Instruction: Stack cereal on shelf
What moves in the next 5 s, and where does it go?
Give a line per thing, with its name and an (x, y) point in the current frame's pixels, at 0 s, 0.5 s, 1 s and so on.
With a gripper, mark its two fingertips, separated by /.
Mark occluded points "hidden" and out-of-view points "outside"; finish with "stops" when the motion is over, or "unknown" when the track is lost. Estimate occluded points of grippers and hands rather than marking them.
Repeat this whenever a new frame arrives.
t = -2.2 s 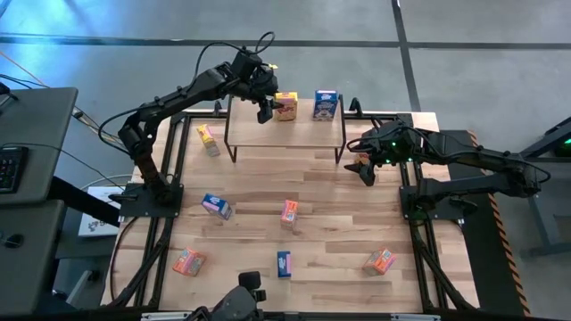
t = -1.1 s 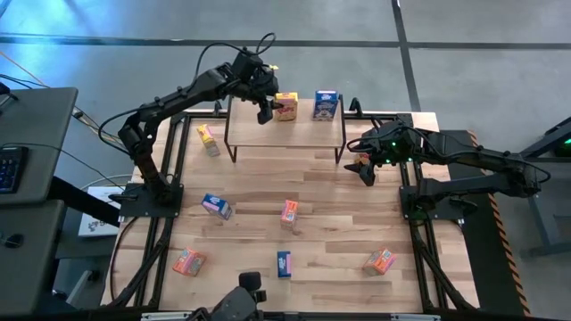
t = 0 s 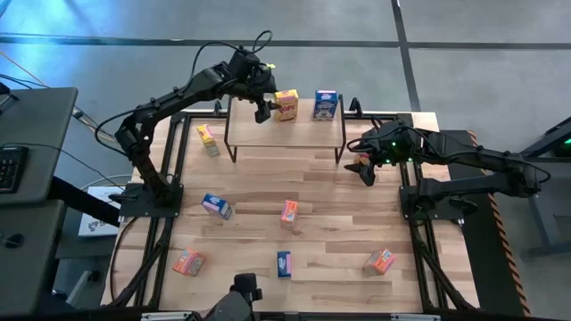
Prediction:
robot's left gripper: (278, 93)/(280, 106) (274, 91)/(277, 105) (261, 87)/(266, 100) (260, 100)/(263, 116) (262, 123)/(265, 138) (253, 132)/(257, 147) (255, 140)/(259, 156) stops
robot's right gripper: (344, 167)/(349, 152) (344, 167)/(349, 152) (344, 167)/(349, 152) (344, 167)/(349, 152) (344, 167)/(349, 152) (344, 167)/(349, 152) (344, 168)/(348, 153) (349, 190)/(345, 175) (352, 210)/(344, 194) (364, 236)/(354, 217) (373, 256)/(362, 236)

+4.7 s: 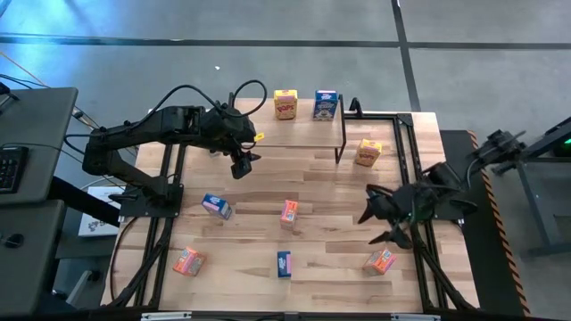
orange cereal box: (379, 262) (379, 262) (379, 262) hidden hidden hidden hidden (341, 240) (321, 207) (310, 180) (303, 161)
robot's left gripper: (255, 141)/(260, 156) (257, 138)/(262, 153) (257, 138)/(262, 153) (257, 138)/(262, 152) (257, 138)/(262, 152) (257, 138)/(262, 152) (258, 137)/(263, 152) (266, 138)/(269, 155) (279, 151)/(279, 168) (287, 152)/(287, 169) (296, 152)/(297, 170)
robot's right gripper: (369, 243)/(359, 224) (377, 257)/(366, 237) (384, 271)/(372, 252) (385, 276)/(374, 257) (384, 270)/(375, 255) (382, 267)/(377, 258) (370, 265)/(366, 255) (348, 246)/(345, 235) (326, 209)/(325, 198) (316, 178)/(317, 167) (310, 167)/(311, 156)

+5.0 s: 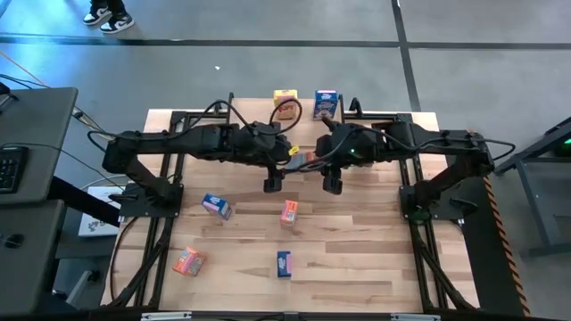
orange cereal box: (303, 161) (304, 161) (304, 161) (304, 161) (305, 162) (299, 153) (284, 141) (271, 130) (265, 123) (259, 116) (258, 113)
robot's left gripper: (296, 152)/(297, 170) (298, 154)/(299, 170) (299, 160)/(299, 171) (299, 160)/(299, 171) (297, 160)/(297, 172) (290, 153)/(291, 165) (277, 139)/(279, 149) (266, 129)/(269, 138) (261, 123)/(263, 132) (255, 114)/(257, 122) (249, 107)/(252, 115)
robot's right gripper: (310, 167)/(311, 156) (307, 167)/(308, 157) (307, 168)/(308, 158) (307, 169)/(309, 157) (307, 172)/(309, 153) (318, 163)/(319, 143) (336, 159)/(337, 139) (338, 167)/(339, 148) (342, 175)/(343, 157) (342, 185)/(343, 168) (348, 185)/(349, 170)

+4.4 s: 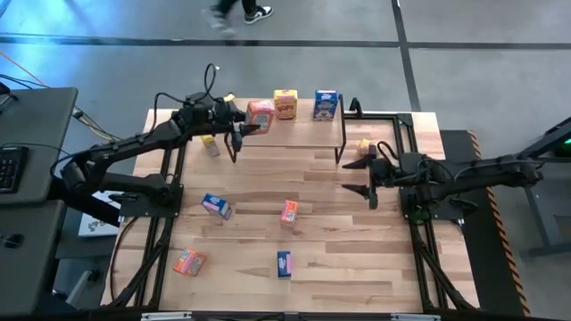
orange cereal box: (260, 117) (258, 113) (257, 110) (255, 106) (255, 107) (255, 107) (255, 106) (253, 101) stops
robot's left gripper: (256, 117)/(259, 125) (250, 108)/(253, 116) (252, 108)/(254, 115) (253, 107)/(255, 114) (254, 107)/(255, 114) (255, 107)/(255, 115) (254, 105)/(255, 113) (251, 99)/(252, 107) stops
robot's right gripper: (342, 184)/(342, 167) (347, 186)/(348, 170) (352, 185)/(353, 170) stops

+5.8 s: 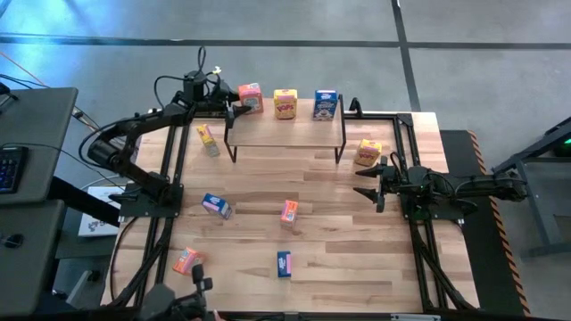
robot's left gripper: (248, 98)/(251, 108) (244, 95)/(249, 105) (242, 97)/(247, 107) (235, 97)/(240, 107) (239, 104)/(243, 116) (250, 108)/(256, 120) (246, 103)/(253, 115) (243, 103)/(251, 115) (245, 114)/(251, 127) (255, 135)/(258, 149) (262, 146)/(265, 161)

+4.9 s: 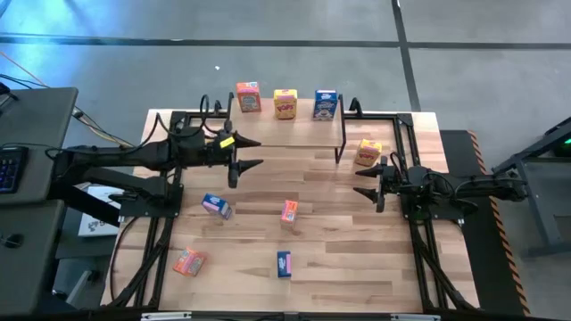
robot's left gripper: (261, 144)/(264, 160) (268, 161)/(270, 176) (268, 168)/(270, 183) stops
robot's right gripper: (353, 188)/(355, 174) (353, 188)/(355, 174) (353, 188)/(355, 174) (353, 190)/(354, 176) (355, 188)/(354, 173) (360, 176)/(363, 161) (362, 175)/(365, 160) (343, 187)/(343, 170) (353, 177)/(357, 161) (363, 160)/(369, 146) (366, 154)/(373, 141)

